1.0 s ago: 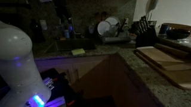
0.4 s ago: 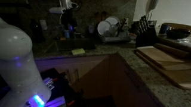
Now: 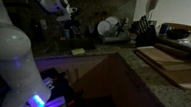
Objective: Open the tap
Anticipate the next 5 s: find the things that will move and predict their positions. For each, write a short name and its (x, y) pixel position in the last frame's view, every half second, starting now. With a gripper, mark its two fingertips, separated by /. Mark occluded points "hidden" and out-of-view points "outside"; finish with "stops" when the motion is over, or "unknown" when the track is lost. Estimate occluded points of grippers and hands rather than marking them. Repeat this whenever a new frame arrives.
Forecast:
black robot gripper: (73, 32)/(80, 30) (74, 32)/(80, 30) (75, 31)/(81, 30) (75, 30)/(82, 29) (76, 30)/(83, 29) (77, 30)/(83, 30) (78, 32)/(84, 31) (79, 34)/(85, 33) (80, 35)/(85, 35) (81, 36)/(86, 34) (82, 36)/(87, 34)

